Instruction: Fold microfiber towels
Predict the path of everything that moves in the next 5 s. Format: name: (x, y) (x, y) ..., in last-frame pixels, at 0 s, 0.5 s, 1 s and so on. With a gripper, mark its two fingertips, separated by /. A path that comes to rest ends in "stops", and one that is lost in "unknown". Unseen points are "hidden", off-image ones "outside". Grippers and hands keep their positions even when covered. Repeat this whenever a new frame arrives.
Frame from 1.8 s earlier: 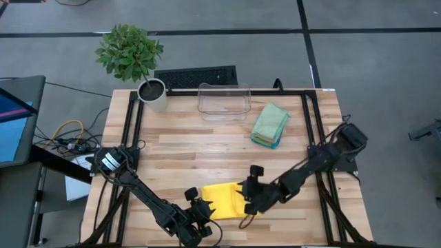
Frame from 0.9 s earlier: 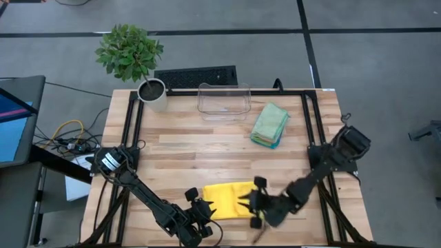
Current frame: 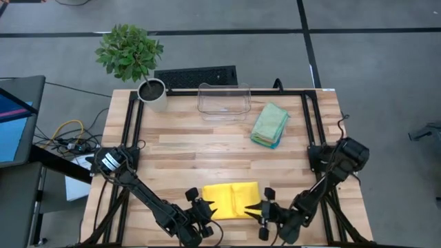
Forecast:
yellow microfiber towel: (232, 200) (232, 200) (232, 200) (232, 200) (231, 200) (230, 200) (228, 200) (230, 200) (234, 199) (239, 198) (243, 197)
robot's left gripper: (214, 203)/(216, 208) (216, 209)/(218, 216) (209, 205)/(212, 210) (206, 209)/(208, 214) (198, 181)/(203, 188) (203, 182)/(206, 190) (203, 187)/(203, 188) (210, 189)/(210, 189) (227, 190)/(228, 190) (232, 186)/(232, 186) (238, 187)/(239, 187)
robot's right gripper: (244, 212)/(245, 207) (237, 215)/(238, 211) (232, 201)/(233, 196) (229, 194)/(230, 190) (235, 203)/(235, 198) (241, 209)/(241, 204) (239, 205)/(239, 200) (233, 201)/(234, 197) (232, 199)/(233, 195) (244, 199)/(245, 195) (246, 198)/(247, 194)

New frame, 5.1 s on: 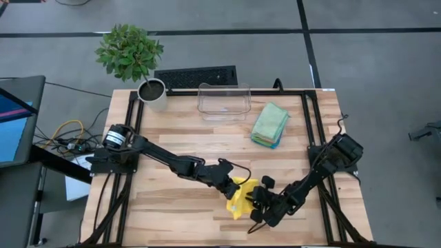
yellow microfiber towel: (243, 197) (244, 196) (244, 195) (244, 195) (245, 194) (246, 195) (248, 196) (251, 199) (254, 202) (256, 203) (258, 205)
robot's left gripper: (239, 187)/(239, 187) (242, 184)/(242, 184) (242, 183)/(243, 184) (243, 184)/(246, 188) (239, 181)/(242, 187) (237, 180)/(240, 185) (239, 179)/(242, 185) (245, 185)/(247, 190) stops
robot's right gripper: (246, 198)/(247, 194) (246, 198)/(247, 194) (246, 198)/(248, 193) (250, 196)/(252, 191) (254, 196)/(255, 192) (247, 183)/(249, 179) (262, 192)/(265, 188) (257, 192)/(259, 187) (263, 200)/(265, 196) (252, 206)/(254, 201) (250, 220)/(251, 216)

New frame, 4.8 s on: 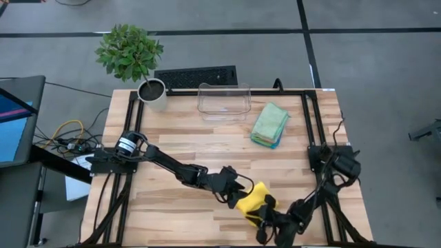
yellow microfiber towel: (258, 204) (259, 205) (260, 206) (263, 206) (265, 207) (265, 207) (261, 197) (264, 171) (268, 143) (272, 120) (272, 118)
robot's left gripper: (245, 188)/(247, 194) (245, 191)/(247, 196) (246, 188)/(248, 194) (245, 190)/(247, 196) (244, 198)/(246, 206) (243, 200)/(244, 208) (241, 205)/(242, 213) (238, 203)/(237, 212) (238, 199)/(236, 208) (239, 183)/(237, 190) (239, 173)/(237, 180)
robot's right gripper: (246, 218)/(247, 214) (256, 223)/(256, 218) (266, 204)/(268, 200) (273, 208)/(276, 203) (275, 197)/(282, 188) (274, 204)/(281, 196) (272, 194)/(272, 193) (277, 154)/(277, 154) (274, 127)/(274, 126) (277, 111)/(277, 111) (276, 110)/(278, 105)

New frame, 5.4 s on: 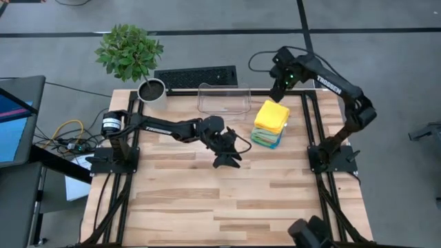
yellow microfiber towel: (272, 116) (271, 120) (270, 124) (266, 138) (259, 159) (257, 164) (258, 164) (258, 164) (258, 164) (258, 164) (256, 160)
stack of folded towels: (269, 126) (268, 129) (267, 131) (264, 145) (258, 166) (257, 171) (257, 171) (257, 171) (257, 171) (257, 171) (253, 167)
robot's left gripper: (241, 161)/(240, 167) (239, 156)/(238, 163) (240, 155)/(239, 162) (230, 176)/(230, 183) (225, 203)/(226, 212) (224, 198)/(228, 208) (227, 177)/(230, 185) (228, 201)/(231, 206) (241, 198)/(241, 198) (243, 187)/(243, 187) (234, 171)/(234, 171)
robot's right gripper: (276, 94)/(283, 86) (277, 94)/(284, 88) (276, 108)/(276, 108) (271, 131)/(271, 131) (263, 149)/(264, 148) (273, 157)/(275, 155) (274, 177)/(283, 171) (270, 169)/(276, 161) (274, 185)/(274, 184) (272, 188)/(273, 187) (272, 184)/(272, 183)

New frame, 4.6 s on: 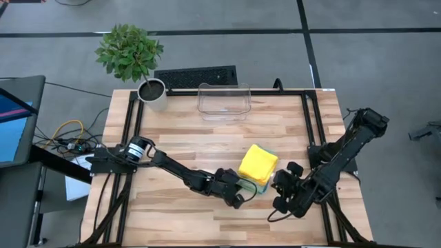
yellow microfiber towel: (258, 164) (255, 158) (254, 158) (254, 158) (254, 158) (253, 157) (255, 157) (256, 157) (254, 156) (250, 156) (242, 156)
stack of folded towels: (257, 171) (251, 165) (251, 165) (251, 165) (250, 165) (249, 162) (248, 161) (248, 160) (248, 160) (246, 159) (240, 159)
robot's left gripper: (241, 187)/(241, 187) (226, 163)/(226, 163) (207, 159)/(208, 160) (223, 164)/(231, 169) (235, 180)/(244, 181) (230, 174)/(240, 173) (232, 165)/(241, 164) (231, 166)/(240, 167) (230, 167)/(239, 168) (232, 165)/(241, 166) (233, 164)/(236, 165)
robot's right gripper: (272, 187)/(273, 185) (271, 181)/(272, 179) (278, 156)/(285, 148) (272, 153)/(280, 145) (267, 159)/(274, 152) (265, 159)/(271, 153) (259, 161)/(266, 156) (268, 161)/(275, 155) (268, 160)/(275, 156) (258, 159)/(264, 157) (247, 163)/(249, 161)

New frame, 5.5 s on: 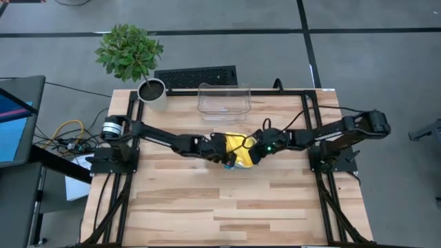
yellow microfiber towel: (239, 149) (231, 114) (219, 90) (222, 90) (224, 92) (224, 97) stops
stack of folded towels: (237, 152) (229, 118) (219, 95) (222, 96) (223, 99) (223, 103) stops
robot's left gripper: (232, 154)/(233, 155) (223, 120)/(224, 121) (210, 98)/(211, 98) (210, 98)/(212, 98) (211, 102)/(217, 102) (204, 102)/(213, 104) (195, 94)/(204, 98) (172, 97)/(176, 107) (171, 128)/(171, 137) (171, 131)/(171, 140) (172, 134)/(173, 143)
robot's right gripper: (242, 158)/(243, 157) (235, 124)/(236, 123) (221, 103)/(223, 102) (227, 98)/(230, 97) (231, 101)/(239, 98) (237, 100)/(245, 95) (233, 91)/(240, 84) (264, 103)/(267, 92) (270, 129)/(270, 119) (267, 135)/(269, 127) (268, 141)/(271, 136)

